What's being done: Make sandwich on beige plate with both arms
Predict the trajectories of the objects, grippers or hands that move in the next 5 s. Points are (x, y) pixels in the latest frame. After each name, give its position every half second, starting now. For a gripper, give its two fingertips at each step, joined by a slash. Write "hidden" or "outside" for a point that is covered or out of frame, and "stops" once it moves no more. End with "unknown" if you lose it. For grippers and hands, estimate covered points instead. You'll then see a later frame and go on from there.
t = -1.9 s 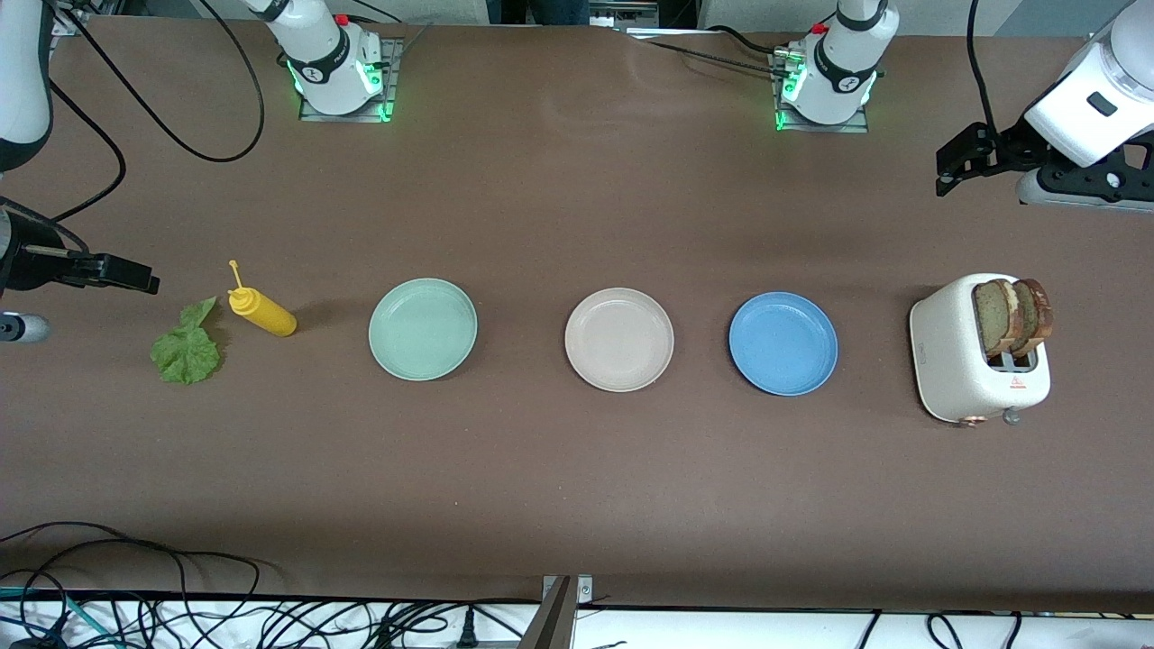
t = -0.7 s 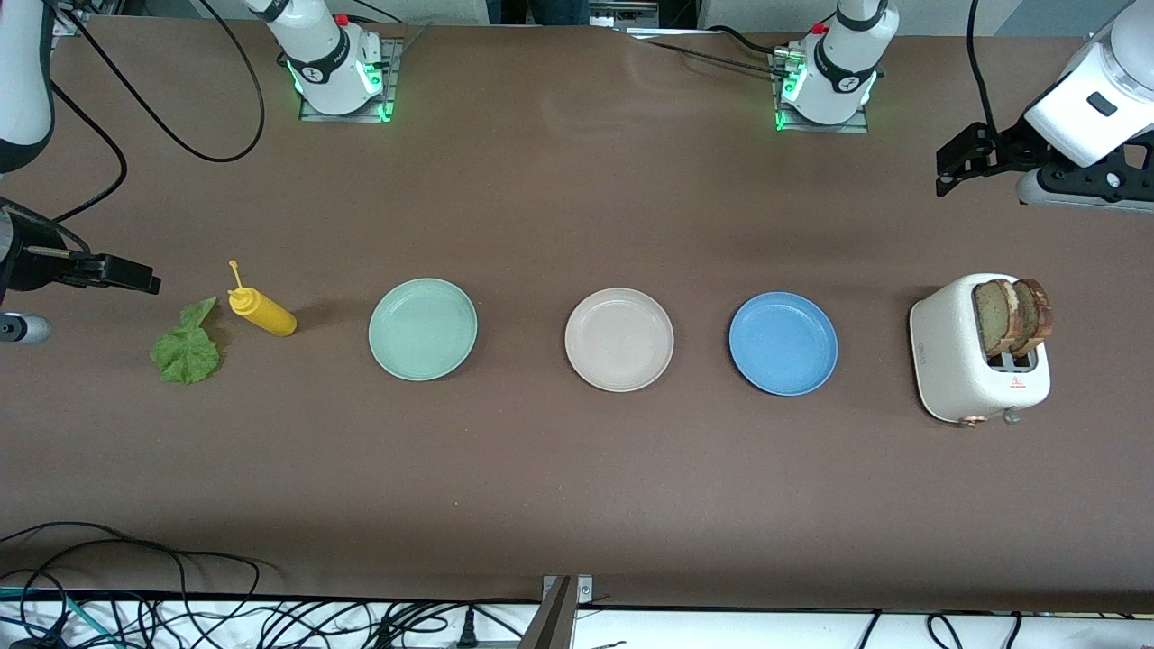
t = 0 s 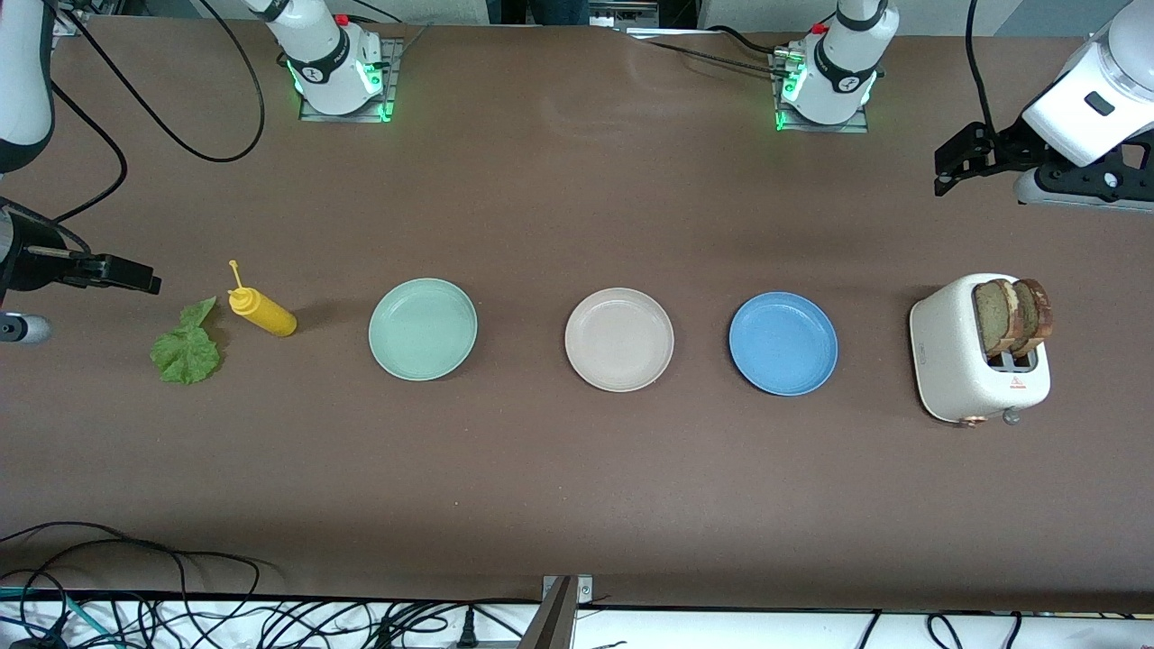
light brown bread slice: (993, 317) (993, 317) (993, 317) (993, 317) (993, 317) (993, 317) (993, 317) (993, 317) (992, 317) (983, 313) (846, 296)
robot's left gripper: (940, 188)/(1015, 196) (939, 190)/(1014, 197) (934, 201)/(1007, 208) (948, 210)/(1020, 214) (968, 236)/(1039, 235) (994, 292)/(1061, 295) (973, 315)/(1033, 318) (974, 308)/(1004, 310) (1002, 301)/(1011, 301) (1010, 284)/(1017, 286) (870, 273)/(876, 275)

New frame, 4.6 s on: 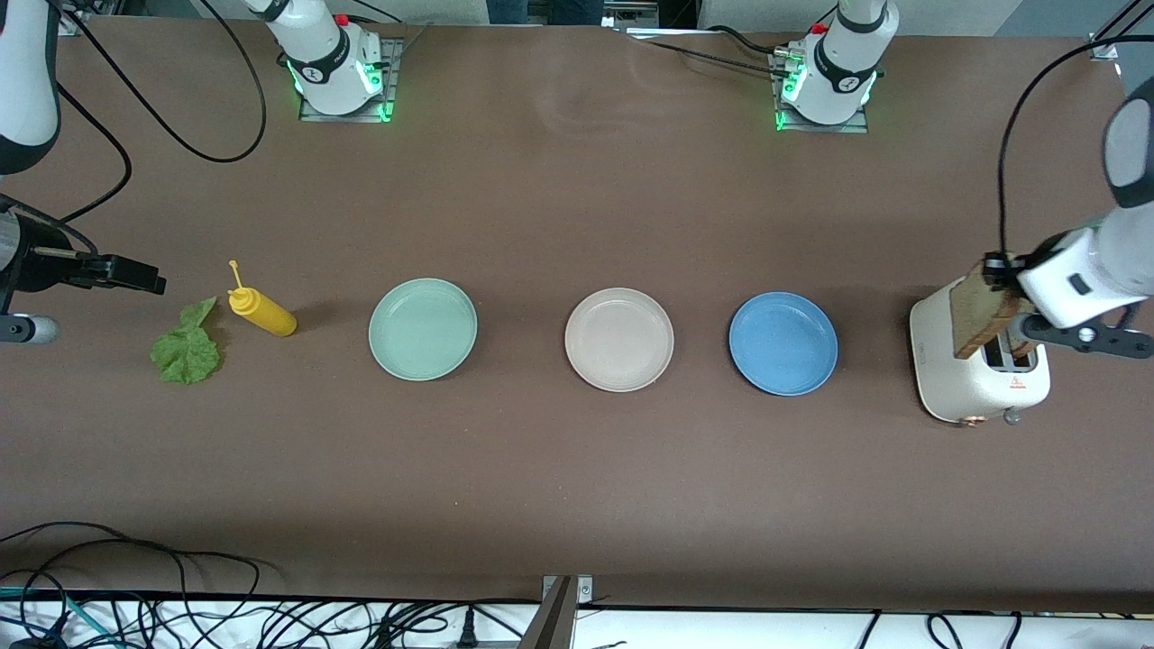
light brown bread slice: (981, 312) (812, 292) (679, 289) (659, 308) (639, 326) (628, 341) stops
robot's left gripper: (992, 284)/(999, 285) (832, 267)/(837, 269) (691, 278)/(695, 279) (624, 300)/(628, 302) (637, 318)/(642, 325) (648, 318)/(669, 345) (697, 312)/(728, 343) (779, 307)/(831, 337) (893, 264)/(960, 289) (916, 255)/(987, 273) (951, 230)/(1026, 244)
robot's right gripper: (93, 282)/(159, 287) (93, 282)/(159, 287) (94, 282)/(160, 287) (94, 282)/(160, 287) (94, 282)/(160, 287) (89, 281)/(155, 287) (65, 280)/(129, 290) (69, 319)/(132, 328) (117, 344)/(170, 350) (154, 342)/(202, 345) (171, 337)/(213, 339)

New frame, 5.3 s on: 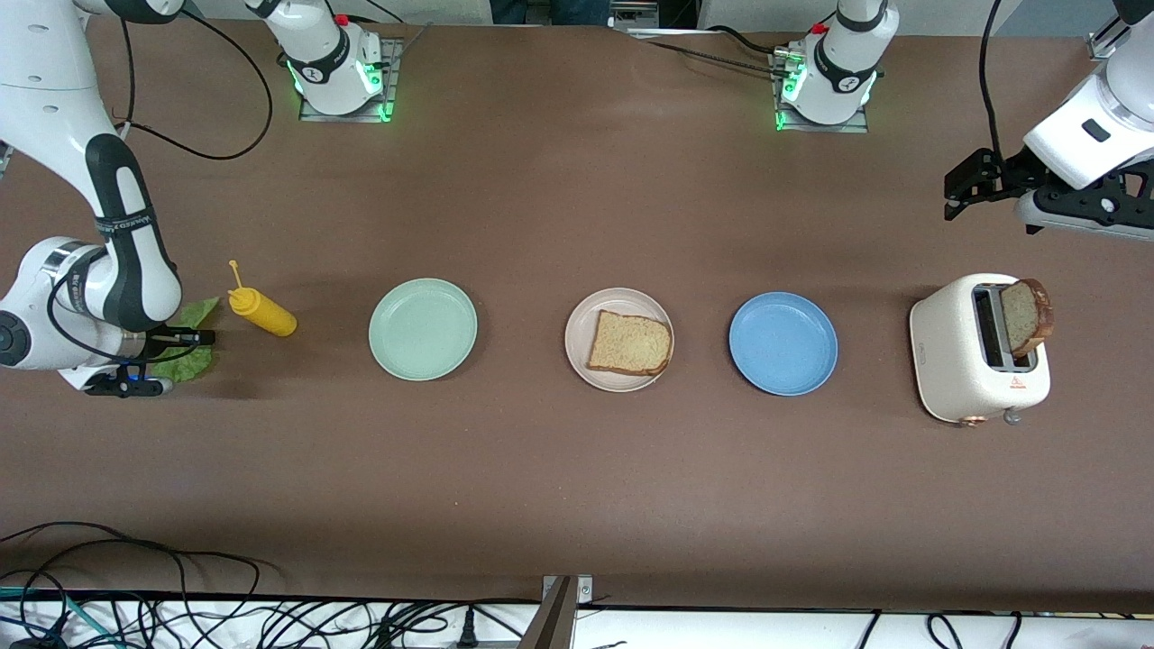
green lettuce leaf: (184, 346) (178, 344) (159, 338) (215, 349) (405, 350) (539, 354) (584, 344) (605, 325) (612, 328) (616, 339) (618, 356)
robot's left gripper: (949, 214)/(1024, 227) (937, 213)/(1010, 225) (924, 210)/(997, 224) (919, 209)/(993, 223) (922, 209)/(996, 223) (926, 209)/(1001, 223) (928, 209)/(1002, 223) stops
robot's right gripper: (181, 336)/(210, 337) (186, 338)/(189, 339) (139, 325)/(142, 325) (199, 345)/(202, 344) (399, 342)/(402, 343) (547, 350)/(549, 351) (604, 328)/(606, 330) (610, 307)/(612, 308) (614, 323)/(616, 325) (611, 322)/(619, 332) (594, 323)/(617, 359)

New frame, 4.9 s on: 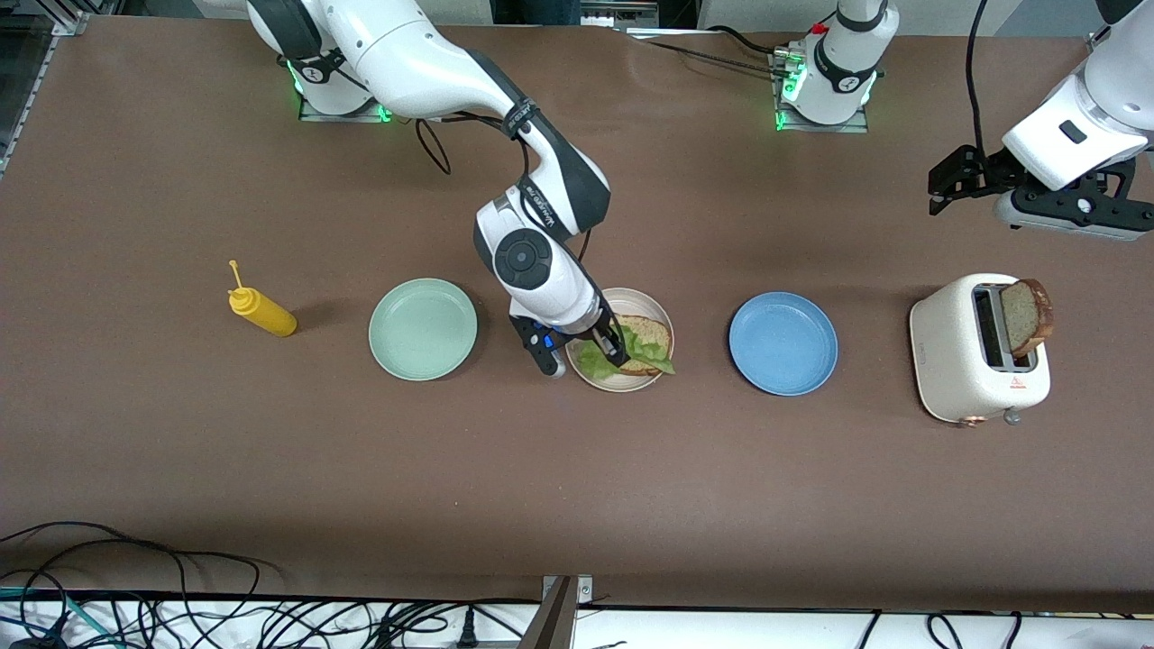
robot's left gripper: (934, 208)/(1009, 221) (935, 208)/(1010, 221) (960, 212)/(1034, 221) (1005, 236)/(1075, 237) (1019, 277)/(1083, 280) (1023, 278)/(1088, 281) (1026, 278)/(1091, 281) (1024, 277)/(1089, 280) stops
robot's right gripper: (598, 320)/(621, 352) (578, 339)/(605, 381) (458, 338)/(504, 369) (282, 315)/(345, 327) (167, 302)/(232, 298) (133, 307)/(183, 283) (140, 317)/(176, 277) (188, 341)/(213, 296) (216, 347)/(238, 302) (236, 336)/(252, 291) (260, 339)/(273, 294)

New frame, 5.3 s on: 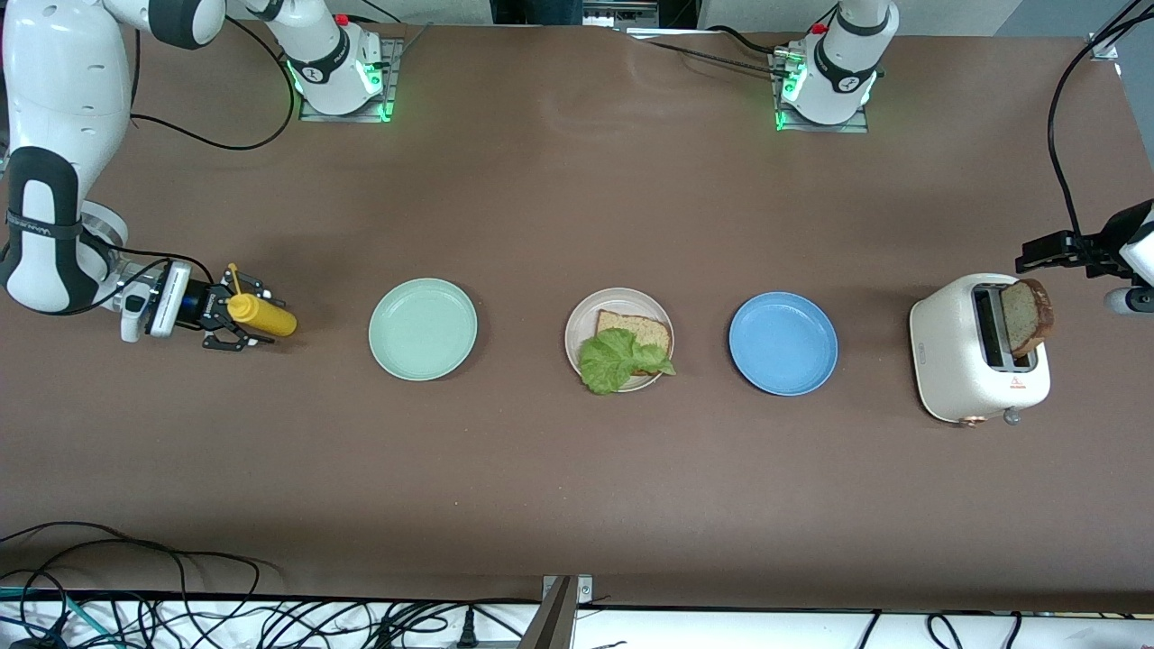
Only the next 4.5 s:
yellow mustard bottle: (260, 312) (258, 341) (327, 354) (410, 363) (477, 366) (498, 355) (520, 343) (520, 344) (478, 353) (404, 367)
robot's right gripper: (274, 339)/(284, 305) (280, 354)/(285, 338) (322, 386)/(324, 378) (391, 394)/(394, 386) (463, 370)/(467, 363) (494, 354)/(497, 349) (505, 356)/(506, 351) (504, 359)/(505, 354) (488, 366)/(489, 361) (388, 380)/(391, 373)

